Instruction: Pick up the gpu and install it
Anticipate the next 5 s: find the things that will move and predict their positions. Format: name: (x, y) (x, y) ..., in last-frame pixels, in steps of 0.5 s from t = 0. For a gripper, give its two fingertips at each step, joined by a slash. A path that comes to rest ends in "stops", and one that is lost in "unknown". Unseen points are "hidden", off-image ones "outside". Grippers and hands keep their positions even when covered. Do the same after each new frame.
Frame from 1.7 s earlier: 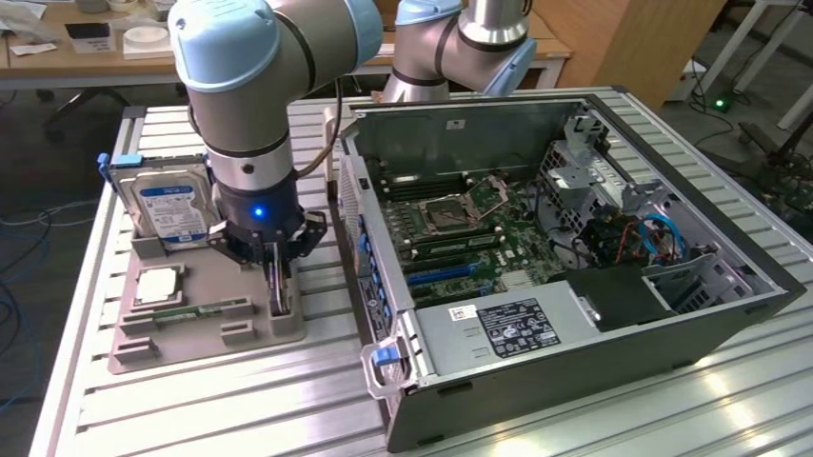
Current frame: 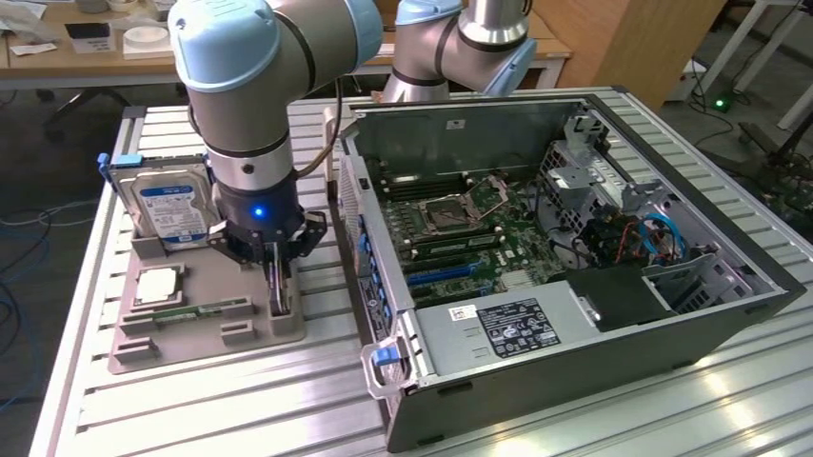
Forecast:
graphics card: (277, 270) (276, 267) (274, 261) (273, 255) (271, 247) (270, 239) (268, 230) (266, 220) (265, 210) (263, 201) (260, 183)
gripper: (286, 274)/(271, 276) (286, 271)/(271, 273) (285, 265)/(269, 267) (283, 258)/(268, 259) (282, 249)/(266, 251) (281, 241)/(264, 242) (279, 231)/(262, 233) (277, 221)/(260, 223) (276, 211)/(258, 212) (274, 203)/(257, 205) (272, 189)/(254, 191)

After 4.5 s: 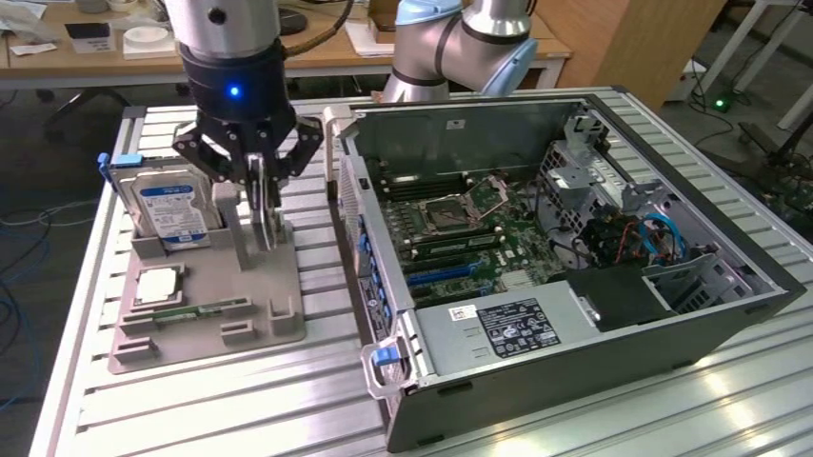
graphics card: (263, 201) (260, 183) (257, 166) (253, 148) (253, 142) (252, 139) (252, 135) (252, 132) (259, 130) (272, 130) (286, 129)
gripper: (274, 203)/(257, 205) (272, 189)/(254, 191) (270, 173)/(250, 174) (267, 157)/(247, 158) (265, 145)/(245, 146) (265, 142)/(244, 143) (264, 142)/(244, 143) (265, 142)/(244, 143) (269, 142)/(249, 143) (281, 141)/(261, 142) (290, 140)/(270, 141)

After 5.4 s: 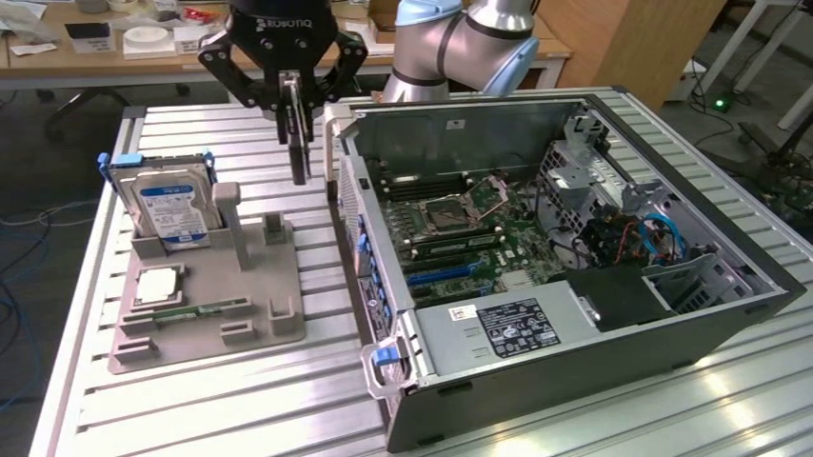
graphics card: (296, 128) (306, 128) (316, 127) (326, 126) (338, 125) (353, 125) (367, 124) (382, 123) (392, 122) (401, 122) (410, 121)
gripper: (301, 139)/(282, 140) (312, 138)/(293, 139) (320, 138)/(301, 139) (328, 137)/(310, 139) (338, 137)/(319, 138) (353, 136)/(335, 137) (368, 134)/(350, 136) (379, 134)/(362, 135) (388, 133)/(371, 134) (396, 133)/(379, 134) (406, 132)/(389, 133)

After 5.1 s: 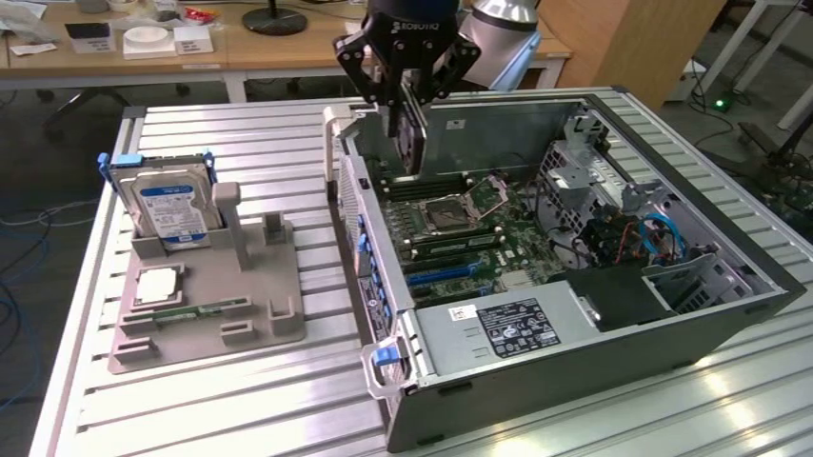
graphics card: (412, 121) (420, 121) (429, 120) (438, 119) (446, 119) (456, 119) (467, 118) (479, 118) (491, 118) (503, 118) (514, 118)
gripper: (408, 132)/(391, 133) (415, 131)/(398, 133) (422, 131)/(406, 132) (432, 130)/(415, 132) (439, 130)/(423, 131) (448, 129)/(432, 131) (458, 129)/(443, 130) (470, 128)/(454, 129) (480, 127)/(464, 128) (490, 126)/(475, 128) (502, 126)/(487, 127)

